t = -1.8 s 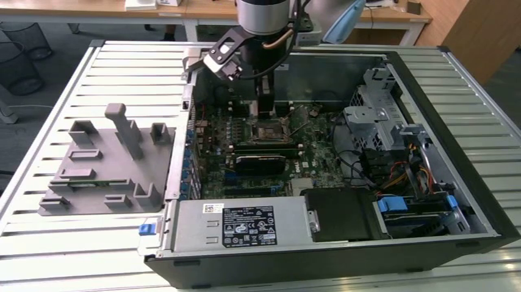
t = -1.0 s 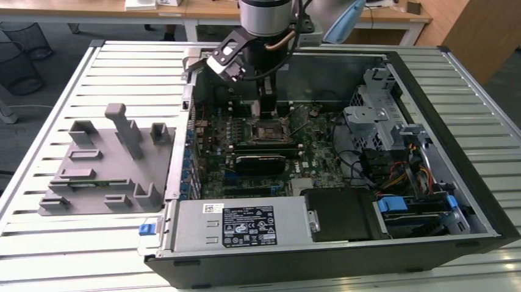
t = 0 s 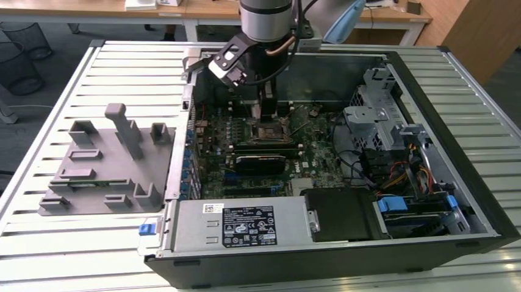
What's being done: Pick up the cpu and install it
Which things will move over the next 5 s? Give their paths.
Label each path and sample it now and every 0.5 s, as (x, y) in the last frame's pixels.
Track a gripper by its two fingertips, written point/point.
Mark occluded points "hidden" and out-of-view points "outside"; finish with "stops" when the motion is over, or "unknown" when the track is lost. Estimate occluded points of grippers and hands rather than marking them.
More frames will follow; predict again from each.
square silver CPU: (265, 111) (265, 113) (266, 115) (267, 116) (267, 118) (268, 119) (268, 120) stops
gripper: (265, 124)/(264, 110) (267, 126)/(265, 112) (267, 128)/(265, 114) (268, 129)/(266, 115) (268, 131)/(266, 117) (268, 132)/(266, 118) stops

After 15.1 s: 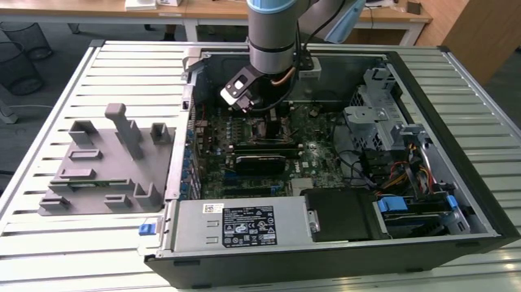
gripper: (270, 142)/(268, 126) (270, 140)/(268, 124) (269, 137)/(268, 125) (269, 132)/(269, 128) (269, 129)/(269, 129) (269, 128)/(269, 128) (269, 127)/(269, 127) (269, 126)/(269, 126) stops

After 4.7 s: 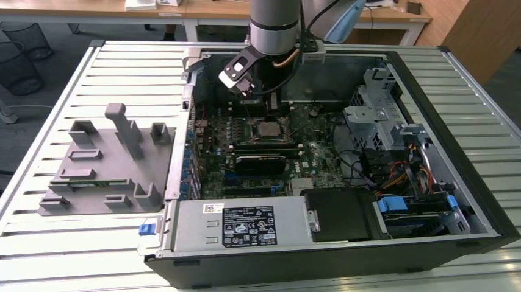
gripper: (269, 124)/(269, 123) (269, 122)/(269, 122) (270, 120)/(270, 120) (270, 115)/(270, 115) (271, 112)/(271, 112) (271, 114)/(271, 114) (277, 114)/(277, 114) (279, 114)/(279, 114) (285, 114)/(285, 114) (290, 114)/(290, 114) (294, 114)/(294, 114)

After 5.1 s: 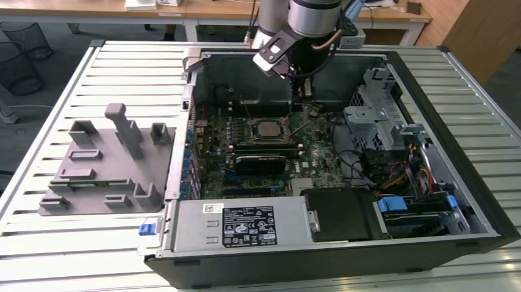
gripper: (295, 114)/(295, 114) (300, 113)/(300, 113) (304, 113)/(304, 113) (307, 113)/(307, 113) (311, 113)/(311, 113) (314, 113)/(314, 113) (313, 116)/(313, 116) (312, 118)/(312, 117) (308, 118)/(308, 118) (304, 119)/(304, 119) (302, 120)/(302, 120)

